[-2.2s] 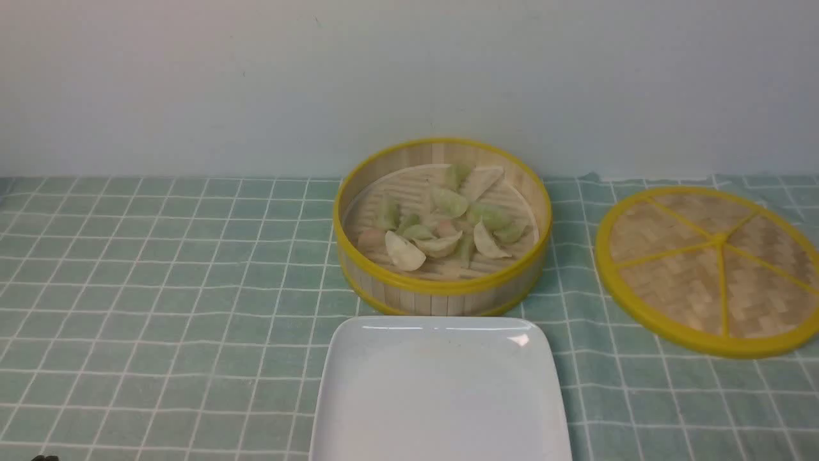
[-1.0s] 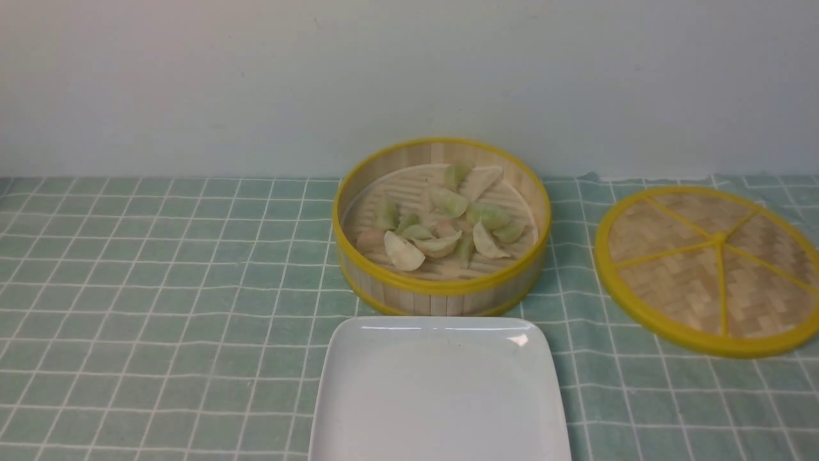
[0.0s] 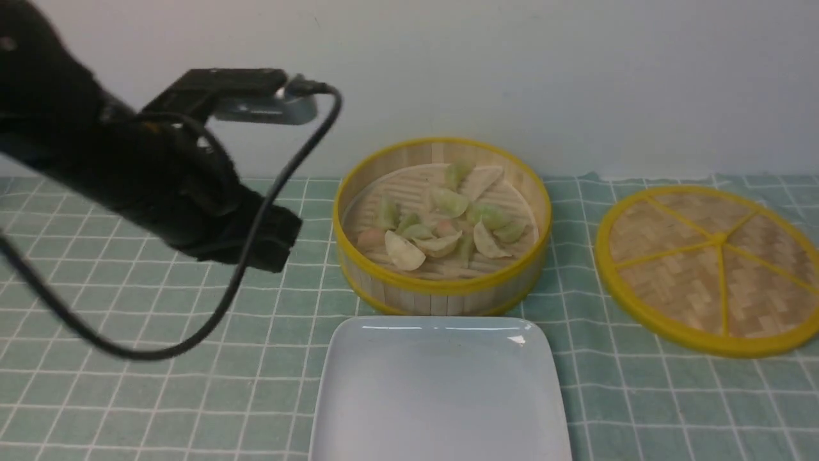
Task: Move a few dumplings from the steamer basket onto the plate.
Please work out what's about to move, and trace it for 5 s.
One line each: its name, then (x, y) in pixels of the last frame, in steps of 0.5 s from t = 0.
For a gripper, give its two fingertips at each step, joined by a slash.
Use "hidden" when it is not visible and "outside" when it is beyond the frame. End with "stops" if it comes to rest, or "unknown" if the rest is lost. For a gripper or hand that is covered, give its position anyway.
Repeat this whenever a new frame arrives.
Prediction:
robot's left gripper: (280, 259)/(280, 259) (359, 173)/(360, 174) (371, 204)/(402, 220) (388, 215)/(392, 217) (386, 133)/(386, 133) (386, 196)/(415, 210) (397, 211)/(411, 217) (397, 200)/(397, 200) (402, 179)/(406, 181) (394, 198)/(424, 209) (391, 216)/(408, 222)

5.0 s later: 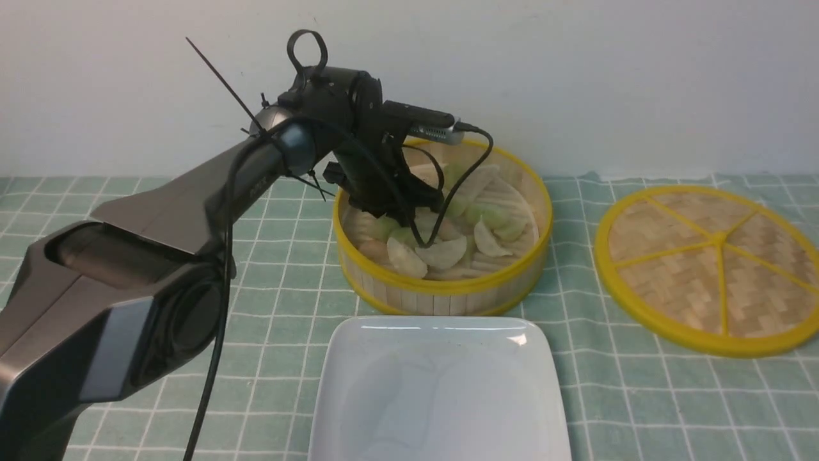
green dumpling: (389, 227) (370, 243) (372, 376) (395, 429) (400, 439) stops
white dumpling: (489, 242) (489, 242) (489, 242) (489, 242) (490, 243) (495, 234) (506, 210) (486, 275) (459, 350) (433, 425) (427, 441)
robot's left gripper: (391, 216)/(408, 222) (369, 99)/(390, 105) (390, 325)/(411, 336) (395, 406)/(423, 421) (258, 343)/(265, 347) (133, 328)/(133, 328) (98, 340)/(98, 340) (103, 341)/(103, 341) (112, 342)/(112, 342) (138, 313)/(138, 313) (185, 278)/(185, 278)
robot's right gripper: outside outside (737, 199)/(737, 199) (538, 192)/(550, 186) (472, 233)/(497, 219) (476, 240)/(485, 234) (500, 171)/(510, 166) (472, 322)/(482, 316) (440, 388)/(470, 372) (637, 119)/(638, 118) outside

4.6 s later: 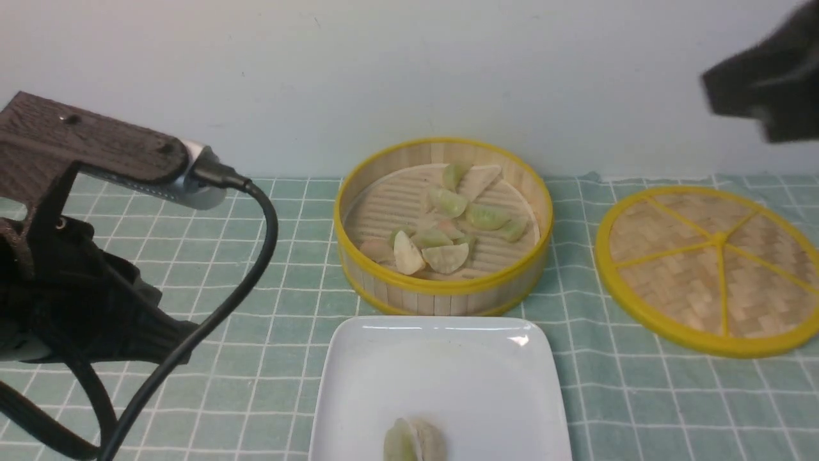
robot's left gripper: (146, 303)/(146, 303) (190, 280)/(190, 280) (158, 271)/(158, 271) (57, 288)/(57, 288) (25, 332)/(25, 332) outside stops
robot's right gripper: (729, 90)/(729, 89) outside outside outside outside outside outside outside outside outside outside

